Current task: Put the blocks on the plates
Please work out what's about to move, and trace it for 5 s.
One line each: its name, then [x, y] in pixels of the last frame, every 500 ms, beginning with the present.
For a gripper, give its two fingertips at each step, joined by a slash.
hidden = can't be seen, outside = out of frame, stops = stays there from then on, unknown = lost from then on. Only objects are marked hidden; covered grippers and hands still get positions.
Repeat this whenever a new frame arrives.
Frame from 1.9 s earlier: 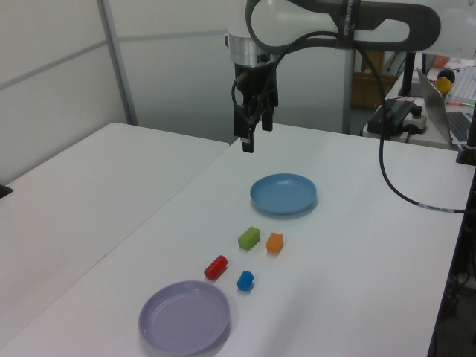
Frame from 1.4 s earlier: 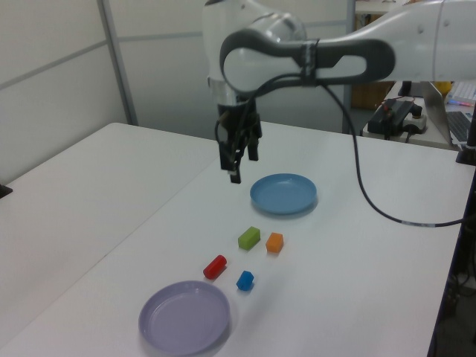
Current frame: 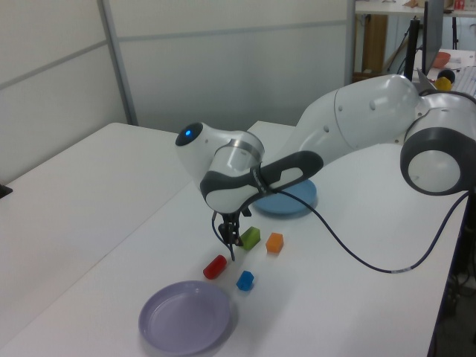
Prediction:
green block: [249, 238] [249, 238] [250, 237] [249, 228] [256, 206] [271, 196] [275, 198] stops
gripper: [248, 216]/[240, 243] [251, 225]/[246, 252] [253, 225]/[249, 248] [253, 223]/[249, 244] [257, 194]/[250, 214] [280, 182]/[273, 200] [272, 176]/[261, 198] [279, 179]/[271, 202] [294, 216]/[292, 240] [287, 231]/[285, 257] [278, 232]/[276, 257]

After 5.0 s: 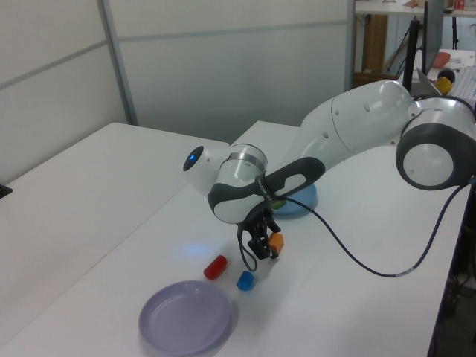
orange block: [274, 242] [272, 238] [255, 207] [254, 176] [265, 184] [263, 192] [263, 192] [263, 192] hidden [263, 192] [263, 192]
gripper: [278, 231]/[277, 257] [278, 238]/[277, 254] [254, 200]/[250, 215] [255, 170]/[248, 183] [270, 180]/[265, 194] [263, 176]/[256, 196] [221, 189]/[210, 214] [222, 225]/[212, 253] [217, 244]/[208, 274] [219, 251]/[211, 281] [215, 253]/[207, 283]

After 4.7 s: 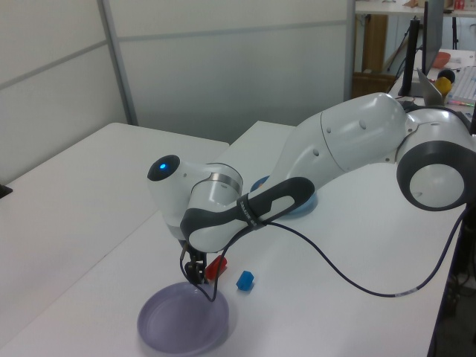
red cylinder: [216, 267] [216, 267] [217, 267] [218, 265] [217, 260] [200, 264] [188, 283] [185, 300] [184, 309] stops
gripper: [214, 253]/[206, 282] [214, 252]/[206, 282] [216, 251]/[208, 281] [224, 253]/[217, 278] [224, 252]/[218, 274] [204, 250]/[197, 273] [194, 271]/[188, 295] [187, 277]/[182, 312] [221, 256]/[219, 290] [244, 254]/[244, 286] [251, 256]/[251, 288]

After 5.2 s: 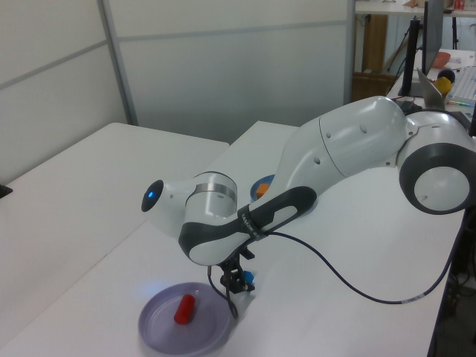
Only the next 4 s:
red cylinder: [184, 309] [184, 309] [184, 309] [181, 309] [173, 308] [172, 308] [181, 310] stops
blue block: [245, 280] [242, 277] [229, 268] [208, 295] [197, 319] stops
gripper: [251, 258]/[251, 288] [253, 268]/[253, 282] [242, 260]/[242, 274] [221, 279]/[222, 298] [211, 252]/[208, 287] [237, 181]/[225, 209] [257, 172]/[241, 194] [257, 153]/[237, 173] [256, 138]/[242, 150]

